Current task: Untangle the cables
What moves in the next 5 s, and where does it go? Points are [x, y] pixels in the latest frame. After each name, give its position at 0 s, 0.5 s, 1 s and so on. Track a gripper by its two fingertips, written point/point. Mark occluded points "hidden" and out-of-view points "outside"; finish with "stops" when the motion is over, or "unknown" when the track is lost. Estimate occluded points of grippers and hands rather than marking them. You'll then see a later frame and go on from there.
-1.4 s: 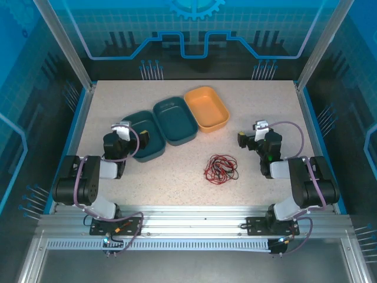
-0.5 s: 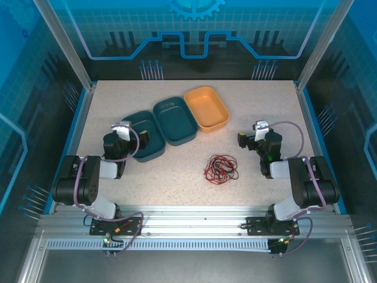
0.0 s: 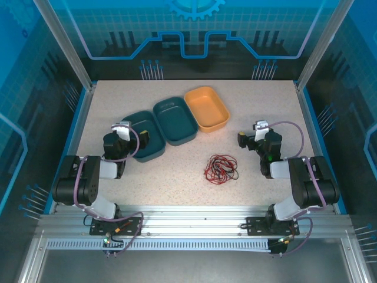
red cable: [223, 166] [223, 166] [223, 166] [223, 166] [223, 166] [223, 166] [225, 160] [231, 148] [235, 138] [237, 127] [240, 112]
short red cable: [225, 173] [225, 173] [225, 173] [225, 173] [225, 173] [225, 173] [228, 175] [232, 177] stops
black cable bundle: [225, 169] [225, 169] [225, 169] [225, 169] [225, 169] [225, 169] [227, 167] [230, 164] [232, 161] [231, 161] [228, 163]
robot's left gripper: [127, 130]/[145, 132] [121, 125]/[141, 127] [139, 121]/[158, 125] [187, 150]/[202, 159] [198, 160]/[211, 169] [206, 164]/[214, 171] [207, 162]/[208, 162] [203, 161]/[203, 162] stops
robot's right gripper: [242, 133]/[261, 129] [246, 128]/[266, 125] [251, 126]/[274, 127] [230, 162]/[244, 159] [228, 165]/[240, 163] [228, 163]/[233, 162] [231, 149]/[232, 149] [239, 132]/[239, 132] [245, 125]/[246, 125] [247, 111]/[247, 111] [254, 98]/[255, 98]

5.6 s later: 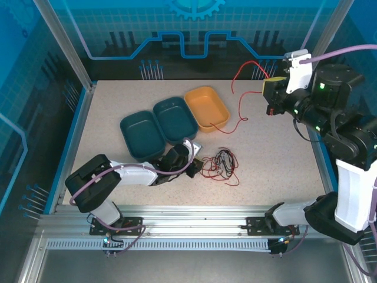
red cable: [243, 97] [225, 87] [215, 82] [212, 100] [210, 110] [208, 115] stops
robot's left gripper: [200, 161]/[202, 163] [189, 150]/[204, 161] [170, 139]/[190, 146] [162, 132]/[183, 136] [164, 133]/[184, 135] [165, 133]/[185, 135] [167, 135]/[186, 137] [174, 136]/[193, 140] [190, 145]/[203, 152] [200, 155]/[206, 161] [202, 159]/[206, 162]
robot's right gripper: [265, 82]/[266, 82] [233, 62]/[234, 62] [221, 62]/[221, 62] [220, 83]/[220, 83] [216, 101]/[216, 101] [210, 105]/[211, 105] [208, 108]/[213, 107] [215, 104]/[226, 102] [230, 137]/[252, 138] [237, 151]/[259, 157] [232, 157]/[253, 162]

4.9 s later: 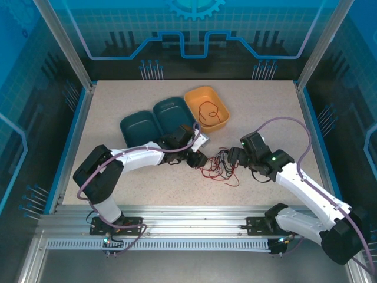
red cable: [211, 167] [211, 167] [210, 160] [210, 154] [211, 148] [211, 140] [211, 130] [213, 114] [216, 108] [217, 106] [213, 96]
red cable: [220, 167] [220, 167] [219, 166] [214, 166] [211, 169] stops
robot's left gripper: [202, 157]/[206, 161] [205, 163]/[205, 163] [207, 153]/[207, 153] [208, 146]/[208, 146] [208, 137]/[208, 137] [206, 126]/[206, 126] [206, 117]/[206, 117] [205, 98]/[206, 98] [211, 92]/[211, 92] [211, 91]/[212, 92] [200, 83]/[200, 83]
robot's right gripper: [234, 156]/[255, 161] [230, 157]/[251, 162] [226, 157]/[247, 161] [222, 154]/[243, 157] [222, 160]/[242, 163] [225, 158]/[245, 162] [231, 150]/[252, 155] [232, 152]/[253, 157] [224, 150]/[244, 152] [205, 148]/[219, 145] [211, 148]/[212, 148]

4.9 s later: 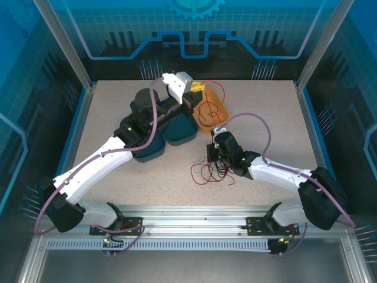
red cable: [214, 101] [208, 77] [211, 84] [210, 97] [208, 103] [207, 108] [206, 111] stops
robot's left gripper: [204, 86]/[204, 86] [194, 63]/[194, 63] [207, 70]/[207, 70] [206, 84]/[207, 84] [206, 95]/[206, 95] [203, 99]/[203, 99] [200, 104]/[204, 105] [196, 100]/[213, 106] [187, 99]/[205, 104] [185, 133]/[203, 137] [193, 147]/[209, 149]
robot's right gripper: [210, 146]/[210, 146] [225, 155]/[229, 155] [227, 154]/[244, 155] [229, 150]/[251, 152] [232, 150]/[254, 153] [235, 151]/[257, 155] [236, 150]/[258, 154] [235, 149]/[257, 153] [233, 154]/[253, 157] [227, 171]/[238, 172] [223, 175]/[229, 175]

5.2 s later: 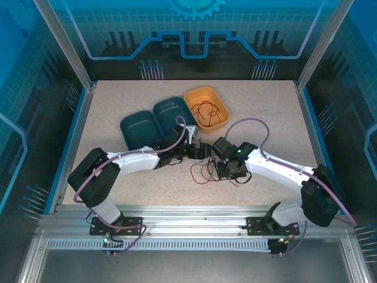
short red cable: [229, 177] [232, 155] [242, 139] [234, 118] [221, 101] [203, 91] [199, 94] [200, 103] [200, 109] [201, 112] [200, 114]
robot's left gripper: [194, 148]/[210, 150] [203, 152]/[217, 156] [204, 156]/[217, 161] [201, 152]/[215, 158] [187, 140]/[206, 146] [169, 133]/[188, 137] [163, 133]/[183, 134] [163, 134]/[183, 135] [163, 135]/[183, 136] stops
robot's right gripper: [227, 175]/[228, 175] [240, 157]/[241, 157] [248, 140]/[249, 140] [245, 120]/[245, 120] [228, 97]/[229, 97] [211, 81]/[211, 81] [207, 85]/[207, 85] [207, 92]/[207, 92] [209, 100]/[209, 100] [208, 106]/[209, 106] [205, 115]/[205, 114]

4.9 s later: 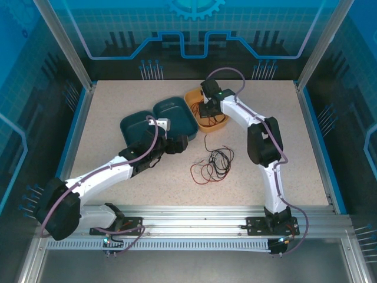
robot's left gripper: [164, 137]/[184, 138] [164, 137]/[184, 138] [163, 133]/[182, 133] [169, 134]/[188, 136] [189, 148]/[205, 152] [203, 154]/[213, 157] [206, 155]/[213, 157] [207, 155]/[211, 157] stops
robot's right gripper: [205, 113]/[206, 113] [202, 118]/[205, 118] [197, 106]/[206, 104] [217, 128]/[234, 127] [231, 152]/[251, 154] [233, 157]/[240, 158] [227, 151]/[232, 152] [228, 154]/[232, 154] [229, 155]/[233, 156] [230, 157]/[230, 157] [238, 141]/[239, 141]

